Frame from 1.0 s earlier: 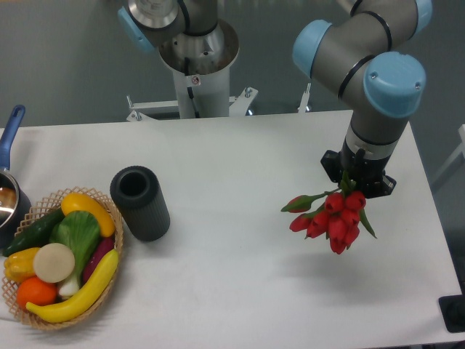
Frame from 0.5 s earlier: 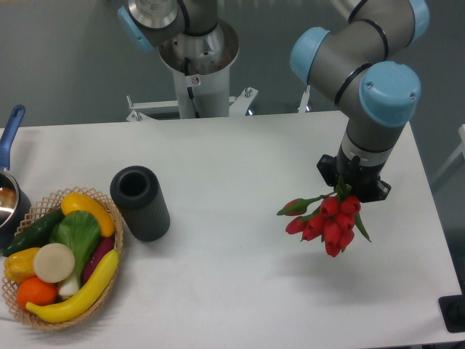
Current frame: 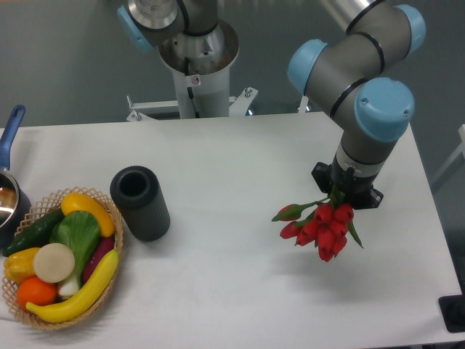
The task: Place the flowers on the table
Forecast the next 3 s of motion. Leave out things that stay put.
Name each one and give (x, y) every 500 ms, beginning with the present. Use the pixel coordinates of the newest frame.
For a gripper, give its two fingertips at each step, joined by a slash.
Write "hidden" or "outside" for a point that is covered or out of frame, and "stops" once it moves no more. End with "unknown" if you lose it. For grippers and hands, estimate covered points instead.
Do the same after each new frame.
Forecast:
red tulip bouquet: (323, 223) (313, 241) (300, 250) (293, 256) stops
gripper: (338, 206)/(335, 205) (329, 224)/(325, 222) (318, 232)/(307, 225) (318, 236)/(299, 225) (332, 235)/(295, 214) (360, 218)/(320, 199) (373, 210)/(335, 189)

